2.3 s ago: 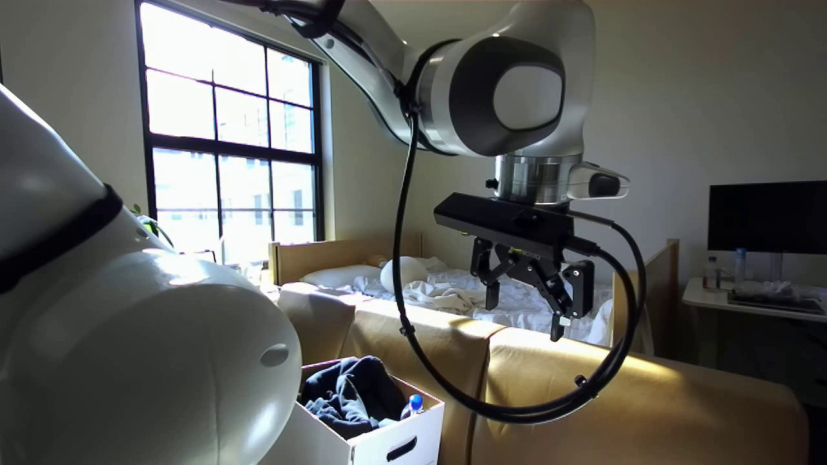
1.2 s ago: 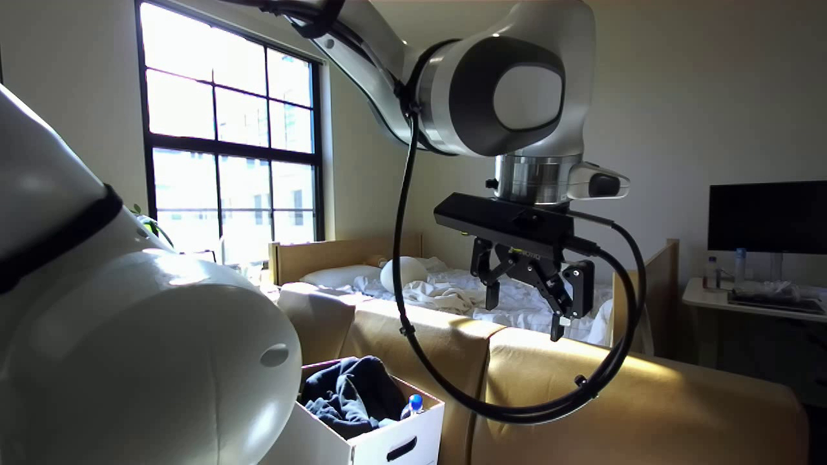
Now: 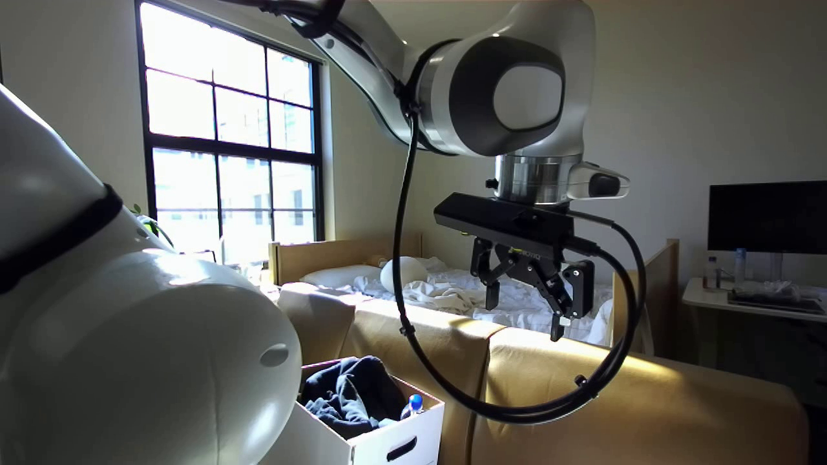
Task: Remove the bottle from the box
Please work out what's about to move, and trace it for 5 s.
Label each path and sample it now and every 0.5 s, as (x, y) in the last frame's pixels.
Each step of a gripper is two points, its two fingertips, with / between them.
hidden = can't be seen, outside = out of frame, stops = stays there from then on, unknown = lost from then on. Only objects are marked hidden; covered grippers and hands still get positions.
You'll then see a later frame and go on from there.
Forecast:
gripper: (554, 338)/(495, 310) (545, 347)/(489, 317) (535, 365)/(489, 338) (478, 356)/(444, 338) (462, 396)/(435, 376) (439, 397)/(414, 379) (420, 377)/(397, 361) (424, 404)/(400, 385) (419, 410)/(396, 390) (424, 414)/(399, 399) (418, 412)/(401, 403)

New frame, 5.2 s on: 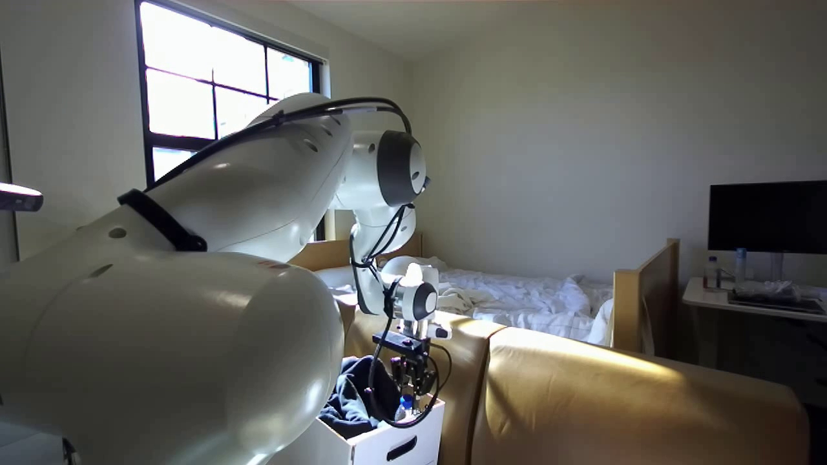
clear water bottle with blue cap: (404, 428) (403, 426) (403, 426) (404, 424) (406, 424) (418, 402) (424, 385) (452, 337) (490, 321) (567, 311) (680, 289)
gripper: (415, 408)/(403, 402) (409, 408)/(400, 404) (409, 408)/(400, 403) (411, 405)/(401, 401) (412, 404)/(402, 400) (421, 385)/(411, 381) (430, 365)/(420, 362) (463, 306)/(451, 304) (493, 290)/(481, 290) (558, 271)/(544, 274) (675, 220)/(653, 226)

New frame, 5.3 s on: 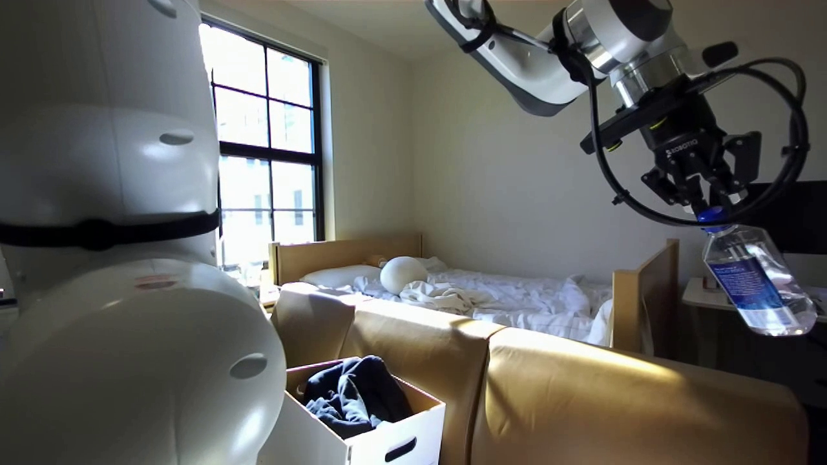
clear water bottle with blue cap: (756, 275) (782, 298) (808, 320) hidden hidden hidden hidden hidden hidden hidden hidden
gripper: (740, 221)/(714, 226) (733, 239)/(707, 242) (808, 261)/(776, 260) outside outside outside outside outside outside outside outside

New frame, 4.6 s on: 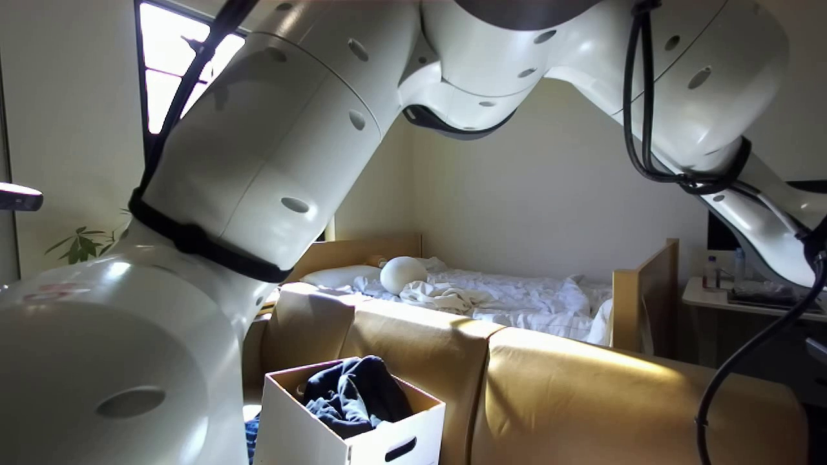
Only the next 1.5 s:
gripper: outside outside (655, 290)/(623, 275) (562, 282)/(528, 278)

